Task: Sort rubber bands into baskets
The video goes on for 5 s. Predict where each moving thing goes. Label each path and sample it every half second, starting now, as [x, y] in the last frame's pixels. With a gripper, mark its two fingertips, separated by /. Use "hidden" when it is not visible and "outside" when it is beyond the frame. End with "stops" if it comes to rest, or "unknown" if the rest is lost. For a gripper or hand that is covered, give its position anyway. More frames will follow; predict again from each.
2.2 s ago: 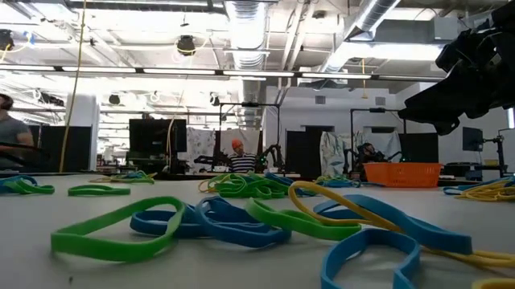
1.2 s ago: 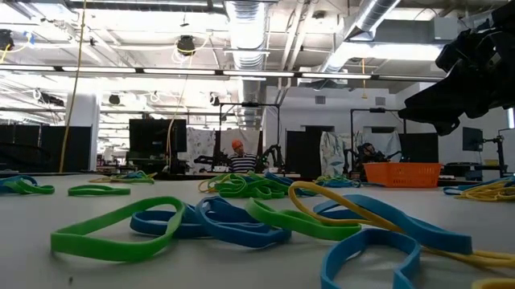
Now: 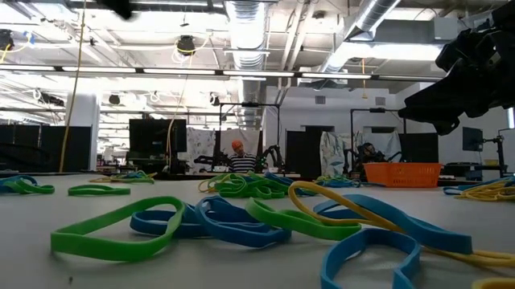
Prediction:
green rubber band: [303, 219] [303, 219] [303, 219] [303, 219] [303, 219] [303, 221] [289, 155] [256, 108] [229, 175] [224, 201] [224, 201]
linked yellow rubber bands: [409, 233] [409, 233] [409, 233] [409, 233] [410, 234] [414, 240] [404, 211] [379, 193] [362, 220] [369, 227] [369, 227]
blue rubber band: [394, 222] [394, 222] [394, 222] [394, 222] [394, 222] [409, 230] [367, 185] [329, 166] [344, 217] stops
robot's left gripper: [141, 20]/outside [251, 41]/[239, 8] [277, 162]/[267, 166] [308, 175]/[308, 183] [320, 205]/[318, 220] [327, 227]/[326, 235] [307, 140]/[307, 140] [280, 79]/[279, 79] [238, 160]/[229, 164] [305, 138]/[299, 138] [306, 193]/[298, 198]

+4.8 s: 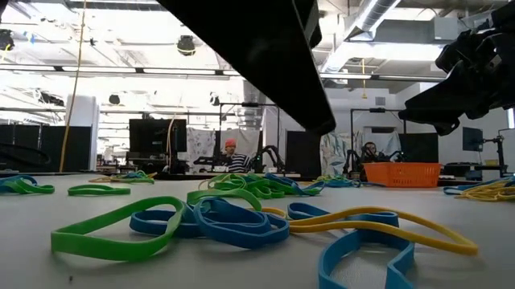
linked yellow rubber bands: [369, 227] [369, 227] [369, 227] [322, 187] hidden hidden hidden hidden hidden hidden hidden
robot's left gripper: [323, 135]/[317, 130] [311, 201]/[307, 207] [324, 236]/[322, 245] [310, 177]/[310, 177] outside outside outside outside outside outside outside

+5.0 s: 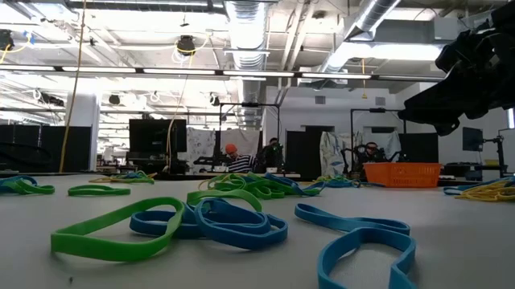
tangle of yellow rubber bands: [488, 191] [488, 191] [488, 191] [488, 191] [488, 191] [488, 191] [488, 191] [488, 191] [487, 191] [477, 182] [464, 180]
robot's left gripper: outside outside [56, 51]/[27, 27] [203, 47]/[203, 40] [257, 92]/[258, 96] [267, 85]/[267, 90] [271, 83]/[270, 87] [275, 79]/[275, 81] [275, 80]/[276, 79] stops
robot's right gripper: [403, 106]/[397, 116] [403, 106]/[397, 117] [409, 127]/[404, 136] [394, 90]/[389, 104] [385, 106]/[378, 116] [420, 158]/[420, 159] [459, 168]/[460, 167] [481, 194]/[482, 193] [485, 206]/[486, 204] [458, 178]/[457, 178] [422, 133]/[422, 133]

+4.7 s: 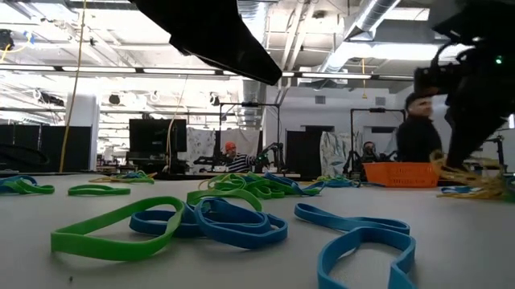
blue rubber band: [366, 261] [366, 261] [366, 261] [366, 261] [366, 261] [365, 261] [360, 261] [355, 260] stops
tangle of yellow rubber bands: [471, 177] [460, 183] [450, 189] [443, 191] [443, 191] [442, 191] [441, 191] [439, 191] [438, 191] stops
blue rubber band: [463, 189] [459, 188] [455, 187] [451, 187] [451, 187] [451, 187] [449, 187] stops
robot's right gripper: [450, 167]/[450, 167] [413, 114]/[413, 114] [427, 116]/[427, 117] [413, 123]/[412, 126] [422, 166]/[417, 168] [440, 175]/[427, 179] [427, 211]/[419, 207] [414, 180]/[413, 180] [408, 173]/[407, 172] [410, 179]/[400, 175] [419, 192]/[409, 190]

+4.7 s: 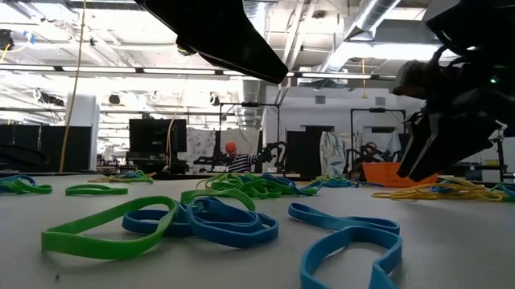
tangle of yellow rubber bands: [438, 191] [433, 188] [429, 186] [415, 164] [396, 129] [393, 121] [394, 124] [395, 130] [395, 139] [394, 160] [393, 180]
robot's left gripper: [282, 79]/[284, 76] [282, 78]/[284, 76] [280, 81]/[282, 80] [290, 69]/[293, 66] [316, 45]/[324, 36] [335, 74]/[348, 69] [346, 91]/[360, 86] [357, 86]/[358, 86] [343, 61]/[343, 61] outside outside
robot's right gripper: [410, 180]/[399, 178] [416, 194]/[408, 192] [398, 202]/[398, 202] [380, 123]/[380, 123] [379, 46]/[379, 46] [380, 44]/[380, 44] [385, 45]/[385, 45] [385, 45]/[385, 45] [411, 77]/[404, 81] [418, 112]/[408, 117] [421, 111]/[412, 118]

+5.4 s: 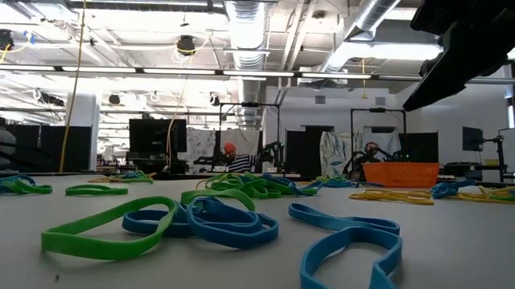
robot's left gripper: outside outside outside outside outside outside outside outside [223, 32]/[226, 37] [218, 66]/[222, 70] [201, 108]/[206, 110]
robot's right gripper: [414, 100]/[405, 110] [415, 99]/[406, 110] [427, 107]/[415, 115] stops

